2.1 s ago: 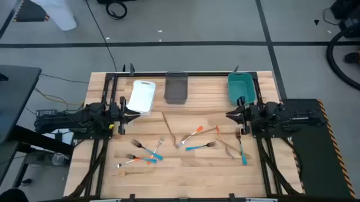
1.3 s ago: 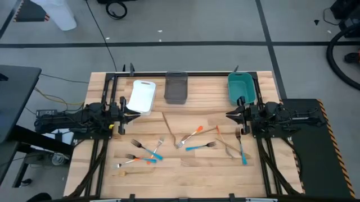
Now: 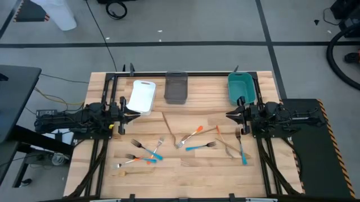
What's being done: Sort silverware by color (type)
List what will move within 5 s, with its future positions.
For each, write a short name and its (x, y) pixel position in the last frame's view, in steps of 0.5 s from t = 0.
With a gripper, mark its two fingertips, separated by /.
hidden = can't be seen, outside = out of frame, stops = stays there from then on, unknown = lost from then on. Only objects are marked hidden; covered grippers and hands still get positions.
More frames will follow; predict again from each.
robot's left gripper: (140, 113)/(140, 115) (140, 113)/(140, 115) (139, 111)/(138, 112) (135, 102)/(135, 104) (129, 96)/(129, 98) (135, 98)/(135, 99) (142, 97)/(143, 99) (143, 97)/(144, 101) (149, 101)/(150, 106) stops
robot's right gripper: (226, 115)/(226, 113) (226, 115)/(226, 113) (226, 115)/(226, 113) (230, 112)/(230, 110) (230, 102)/(230, 101) (214, 106)/(214, 105) (205, 119)/(206, 118) (204, 134)/(204, 133) (221, 140)/(221, 137) (233, 147)/(233, 143) (234, 149)/(235, 146)

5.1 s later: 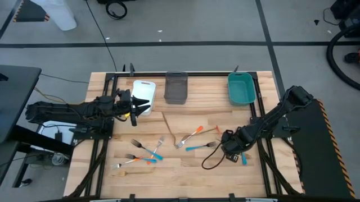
gold fork: (233, 148) (233, 148) (229, 145) (214, 137) (202, 128) (195, 116) (189, 99) (181, 87) (173, 80) (172, 80) (174, 83)
blue-handled fork: (241, 146) (241, 146) (237, 144) hidden (229, 139) stops
robot's left gripper: (149, 101)/(151, 105) (149, 101)/(151, 105) (149, 101)/(151, 105) (149, 101)/(151, 105) (149, 101)/(151, 105) (149, 101)/(151, 105) (150, 101)/(151, 106) (156, 100)/(158, 105) (154, 92)/(155, 97) stops
robot's right gripper: (233, 150)/(234, 146) (231, 149)/(233, 146) (230, 147)/(230, 146) (211, 136)/(211, 135) (200, 127)/(200, 126) (189, 117)/(190, 116) (185, 93)/(186, 92) (183, 85)/(183, 84) (168, 80)/(168, 79) (173, 79)/(174, 78) (177, 85)/(178, 84)

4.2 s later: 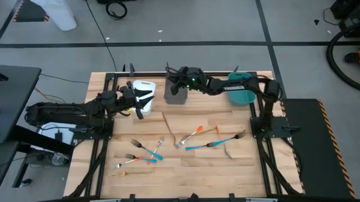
gold fork: (171, 77) (173, 81) (175, 85) stops
robot's right gripper: (169, 78)/(169, 77) (175, 82)/(176, 81) (177, 85)/(178, 85) (177, 87)/(179, 85) (176, 92)/(178, 90) (188, 122)/(189, 118) (200, 136)/(200, 132) (214, 147)/(214, 142) (227, 144)/(226, 140) (230, 143)/(229, 139) (229, 139)/(229, 138)

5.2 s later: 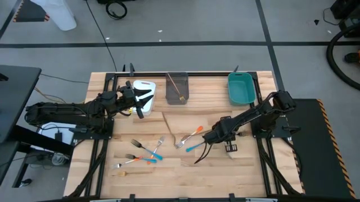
blue-handled fork: (229, 135) (232, 115) (235, 94) (240, 89) (238, 90) (237, 92) (235, 93) (233, 94) stops
teal plastic container: (241, 88) (241, 88) (241, 88) (241, 88) (240, 88) (239, 89) (238, 89) (236, 89) stops
robot's right gripper: (230, 136)/(230, 135) (224, 110)/(224, 109) (231, 91)/(232, 90) (238, 86)/(238, 85) (241, 87)/(242, 87) (238, 90)/(241, 88) (227, 92)/(231, 90) (227, 91)/(230, 89) (208, 92)/(211, 89) (198, 114)/(201, 111) (202, 127)/(204, 124)

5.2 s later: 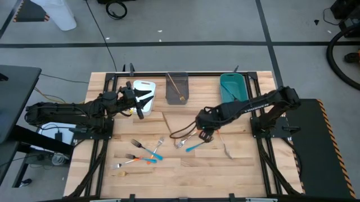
orange-handled fork: (223, 143) (223, 143) (223, 143) (203, 131) (182, 121) (180, 117) (178, 114) (177, 110) (172, 104) (162, 99) (153, 93)
robot's left gripper: (152, 91)/(154, 96) (152, 91)/(154, 96) (152, 91)/(154, 96) (153, 93)/(154, 98) (161, 104)/(161, 109) (176, 113)/(176, 119) (184, 114)/(184, 117) (183, 113)/(183, 113) (175, 104)/(175, 104) (169, 98)/(169, 98) (158, 95)/(158, 96)
robot's right gripper: (206, 129)/(208, 125) (220, 135)/(222, 132) (220, 139)/(222, 137) (214, 131)/(214, 131) (180, 121)/(180, 120) (176, 114)/(176, 113) (175, 114)/(175, 113) (177, 112)/(177, 109) (183, 118)/(184, 111) (187, 125)/(187, 118) (189, 133)/(189, 126)

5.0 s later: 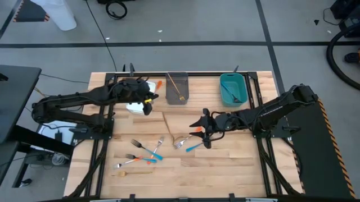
orange-handled fork: (153, 93) (149, 92) (145, 91) (144, 93) (144, 96) (145, 99) stops
robot's left gripper: (158, 95)/(158, 96) (148, 92)/(148, 92) (145, 94)/(145, 94) (145, 97)/(145, 97) (144, 101)/(144, 101) (143, 101)/(144, 102) (142, 97)/(145, 100) (148, 113)/(150, 118) (147, 129)/(149, 134) (149, 130)/(150, 135) (154, 133)/(154, 139)
robot's right gripper: (189, 133)/(189, 126) (189, 133)/(190, 126) (184, 140)/(184, 134) (179, 148)/(178, 141) (178, 147)/(178, 140) (178, 145)/(177, 138) (178, 146)/(177, 138) (178, 145)/(177, 138) stops

